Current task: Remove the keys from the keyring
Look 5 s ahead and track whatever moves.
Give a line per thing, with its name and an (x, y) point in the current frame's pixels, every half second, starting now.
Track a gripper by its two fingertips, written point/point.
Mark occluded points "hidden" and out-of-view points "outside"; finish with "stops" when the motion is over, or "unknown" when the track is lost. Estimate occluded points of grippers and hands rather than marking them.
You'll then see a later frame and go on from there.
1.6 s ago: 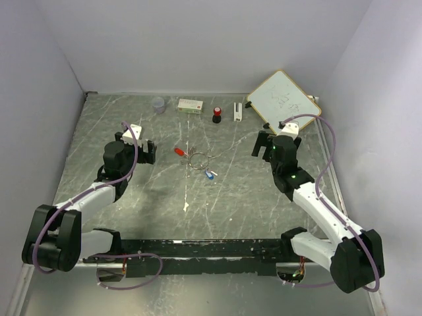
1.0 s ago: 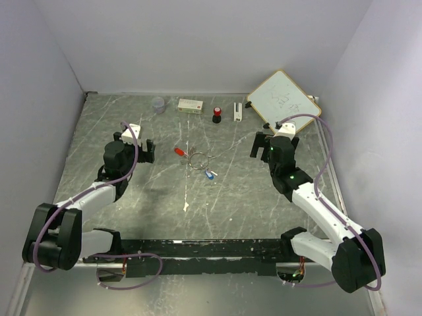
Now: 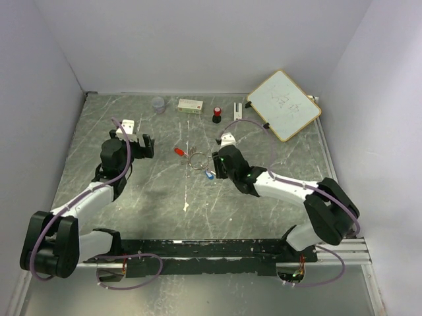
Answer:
metal keyring with clips: (198, 161) (198, 161) (198, 161) (198, 161) (199, 162) (200, 163) (203, 164) (205, 164) (210, 172) (212, 190) (212, 190)
red key tag: (179, 151) (179, 151) (179, 151) (179, 151) (179, 151) (179, 152) (180, 154) (182, 156) (201, 167) (212, 174) (212, 174)
blue key tag: (209, 174) hidden hidden hidden hidden hidden hidden hidden (202, 172) (198, 194) (198, 194)
robot's left gripper: (133, 137)/(153, 140) (130, 139)/(150, 141) (128, 138)/(148, 139) (127, 139)/(147, 139) (126, 139)/(146, 139) (131, 140)/(139, 140) (134, 140)/(136, 140) (136, 140)/(138, 140) (157, 137)/(162, 140) (166, 139)/(173, 144) (160, 138)/(168, 142)
robot's right gripper: (216, 167)/(223, 165) (204, 174)/(215, 170) (205, 176)/(217, 171) (205, 174)/(215, 170) (208, 174)/(212, 172) (209, 174)/(213, 172) (215, 172)/(216, 172) (216, 170)/(217, 170) (207, 147)/(208, 147) (202, 158)/(212, 153) (216, 171)/(225, 169)

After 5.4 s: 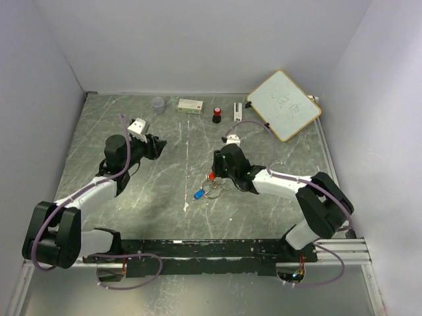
metal keyring with clips: (212, 190) (212, 190) (212, 190) (212, 192) (214, 191) (212, 173) (213, 154) (204, 144) (196, 143) stops
red key tag: (212, 174) (212, 174) (212, 176) (212, 177) (214, 175) (211, 153) (211, 136) (204, 126) (193, 123) (191, 123) (195, 124)
blue key tag: (198, 194) (198, 194) (198, 194) (198, 194) (198, 194) (205, 187) (215, 171) (196, 161) (194, 161) (195, 160) (194, 152)
robot's left gripper: (159, 138)/(166, 142) (158, 139)/(166, 142) (158, 139)/(166, 143) (157, 140)/(164, 144) (157, 141)/(164, 144) (165, 135)/(172, 140) (173, 134)/(182, 144) (181, 135)/(187, 146) (191, 144)/(196, 155) (195, 146)/(198, 153) (197, 149)/(197, 149)
robot's right gripper: (213, 167)/(221, 167) (213, 170)/(221, 170) (211, 172)/(218, 171) (212, 172)/(213, 172) (212, 170)/(213, 170) (209, 146)/(210, 146) (209, 126)/(210, 125) (201, 118)/(202, 117) (190, 115)/(191, 115) stops

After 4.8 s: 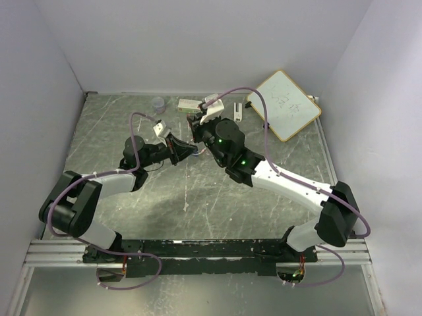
metal keyring with clips: (198, 145) (196, 141) (188, 128) (184, 122) (191, 125) (198, 131) (202, 134) (202, 135) (201, 135) (201, 135) (197, 134)
red key tag: (191, 123) (204, 125) (182, 117) (184, 121) (197, 135) (210, 153) (210, 152) (209, 150) (209, 149) (209, 148) hidden
blue key tag: (195, 153) (193, 149) (183, 147) (179, 143) (185, 146) (192, 154) (196, 158) (195, 157) (195, 157) (195, 157) (191, 156)
robot's left gripper: (197, 149)/(197, 149) (193, 144)/(193, 144) (182, 133)/(182, 133) (178, 117)/(178, 117) (187, 128)/(187, 128) (193, 135)/(193, 135) (196, 137)/(196, 137) (196, 138)/(196, 138) (196, 138)/(196, 138) (195, 137)/(195, 137) (192, 134)/(192, 134)
robot's right gripper: (188, 117)/(189, 116) (202, 121)/(203, 120) (208, 127)/(217, 125) (214, 149)/(230, 143) (213, 152)/(226, 144) (206, 154)/(219, 145) (203, 153)/(216, 144) (203, 151)/(215, 142) (202, 149)/(212, 143) (202, 146)/(208, 142) (206, 144)/(207, 143)

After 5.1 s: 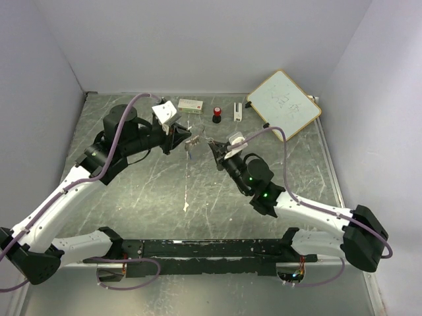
metal keyring with clips: (196, 133) (200, 138) (205, 143) (206, 149) (206, 151) (206, 154) (206, 156) (206, 155) stops
blue key tag: (189, 155) hidden hidden hidden (202, 157) (207, 171) hidden (206, 161) hidden hidden (202, 169)
robot's left gripper: (190, 131)/(191, 133) (187, 127)/(196, 137) (187, 126)/(196, 135) (193, 134)/(201, 145) (196, 135)/(202, 148) (198, 133)/(206, 150) (202, 136)/(209, 152) (204, 138)/(209, 149) (207, 139)/(211, 148) (208, 140)/(211, 149) (209, 143)/(211, 148)
robot's right gripper: (209, 141)/(210, 141) (217, 124)/(219, 123) (216, 134)/(218, 134) (215, 136)/(217, 135) (216, 135)/(217, 134) (215, 135)/(216, 134) (213, 136)/(214, 135) stops

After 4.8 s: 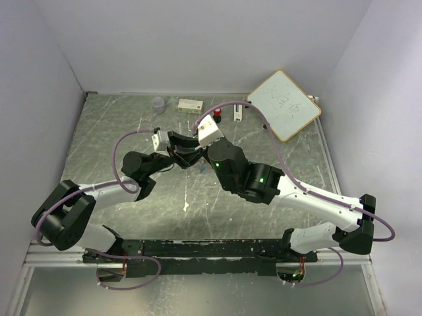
metal keyring with clips: (203, 155) (203, 155) (203, 156) (203, 156) (203, 155) (202, 154) (201, 154) (199, 155) (197, 159) (196, 165) (196, 173)
blue key tag: (202, 169) hidden (212, 175) (212, 174) hidden hidden hidden hidden (204, 174) (201, 179) (201, 187)
robot's left gripper: (209, 142)/(211, 148) (210, 143)/(212, 149) (210, 144)/(212, 149) (211, 145)/(212, 149) (210, 144)/(212, 150) (211, 146)/(211, 146) (210, 144)/(210, 144) (208, 143)/(208, 143) (204, 147)/(204, 147) (206, 157)/(206, 157) (204, 165)/(204, 165)
robot's right gripper: (212, 137)/(213, 136) (211, 137)/(212, 137) (211, 138)/(212, 137) (211, 138)/(212, 137) (211, 138)/(212, 137) (210, 138)/(212, 137) (211, 138)/(212, 137) (209, 136)/(210, 135) (208, 140)/(210, 139) (209, 150)/(210, 149) (207, 157)/(208, 156)

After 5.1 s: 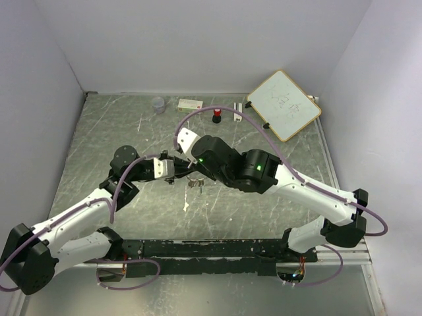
metal keyring with clips: (196, 175) (194, 181) (197, 186) (201, 180) (208, 164) (206, 151) (205, 147) (204, 147) (204, 149) (202, 151) (207, 152)
blue key tag: (201, 190) (199, 193) (201, 206) (205, 202) (203, 180) (203, 165) (202, 161) (200, 160) (197, 161) (199, 164) (209, 166)
robot's left gripper: (203, 168)/(203, 168) (200, 174)/(200, 174) (197, 180)/(197, 180) (202, 176)/(202, 176) (213, 159)/(213, 159) (209, 146)/(209, 146) (207, 142)/(207, 142) (206, 141)/(206, 141) (206, 140)/(206, 140) (205, 142)/(205, 142) (207, 144)/(207, 144)
robot's right gripper: (206, 160)/(207, 159) (200, 167)/(201, 165) (201, 165)/(201, 164) (234, 124)/(235, 124) (237, 142)/(238, 142) (238, 149)/(239, 149) (231, 150)/(238, 148) (231, 149)/(241, 146) (223, 164)/(231, 159) (215, 166)/(220, 161) (209, 168)/(212, 164)

